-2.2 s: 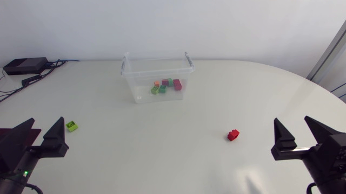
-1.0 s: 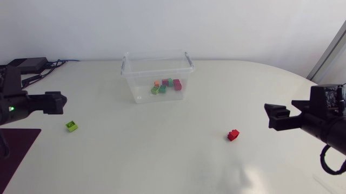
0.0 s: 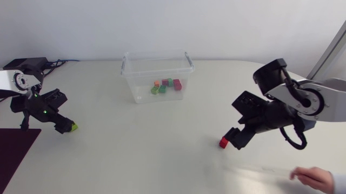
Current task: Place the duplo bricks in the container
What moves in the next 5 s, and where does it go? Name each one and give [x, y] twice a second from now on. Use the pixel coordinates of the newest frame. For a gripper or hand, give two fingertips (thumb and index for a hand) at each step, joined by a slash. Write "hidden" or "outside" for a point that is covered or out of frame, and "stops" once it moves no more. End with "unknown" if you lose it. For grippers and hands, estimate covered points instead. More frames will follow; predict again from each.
lime green duplo brick: [72, 126] [72, 126] [74, 126] [86, 123] [91, 111] [84, 103] [76, 98] [71, 96] [69, 96] [75, 96] [104, 68]
red duplo brick: [224, 142] [205, 113] [204, 117] [191, 143] [151, 181] [137, 193] hidden hidden hidden hidden hidden
transparent ruler: [263, 170] [312, 157] [260, 108] [262, 132] hidden hidden hidden hidden hidden hidden hidden
human hand: [298, 176]/[291, 178] outside [285, 114]/[280, 117] [288, 138]/[284, 142] outside outside outside outside outside outside outside
robot's left gripper: [58, 123]/[73, 133] [64, 122]/[76, 133] [72, 126]/[79, 131] [83, 129]/[86, 133] [91, 114]/[94, 119] [81, 109]/[85, 114] [74, 101]/[78, 105] [72, 101]/[76, 106] [70, 102]/[74, 108] [76, 101]/[80, 107] [105, 75]/[109, 79]
robot's right gripper: [224, 141]/[239, 125] [216, 147]/[225, 130] [203, 123]/[217, 113] [197, 126]/[212, 117] [196, 153]/[208, 137] [175, 182]/[178, 154] outside/[157, 169] outside/[146, 186] outside/[135, 187] outside outside

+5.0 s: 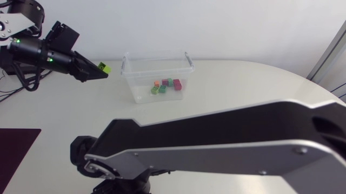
lime green duplo brick: [104, 68] [129, 61] [134, 58] [134, 58] [134, 58] [136, 66] [140, 81] [143, 96] stops
red duplo brick: hidden [150, 176] [165, 172] [166, 172] [167, 172] [167, 150] [167, 114] [167, 79] [162, 64] [164, 75] [165, 91]
robot's left gripper: [105, 75]/[109, 79] [128, 68]/[132, 70] [132, 64]/[136, 66] [133, 64]/[137, 66] [133, 64]/[137, 66] [133, 64]/[137, 66] [140, 65]/[145, 68] [125, 47]/[140, 52] [107, 51]/[125, 58] [95, 67]/[115, 76] [78, 72]/[102, 84]
robot's right gripper: outside [155, 182]/[154, 174] [172, 190]/[169, 169] [165, 188]/[165, 164] [163, 179]/[171, 159] [167, 179]/[172, 169] [174, 145]/[178, 138] [166, 84]/[172, 80] [156, 63]/[161, 60] [160, 68]/[172, 62] [192, 55]/[212, 46]

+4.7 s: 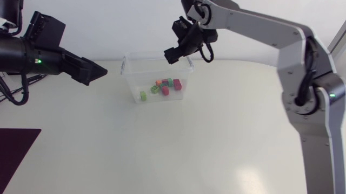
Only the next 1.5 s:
robot's left gripper: [88, 66]/[109, 76] [70, 77]/[96, 89] [53, 88]/[83, 100] [36, 99]/[70, 108]
robot's right gripper: [168, 64]/[184, 57] [214, 63]/[236, 53] [251, 87]/[280, 76] [273, 106]/[307, 98]

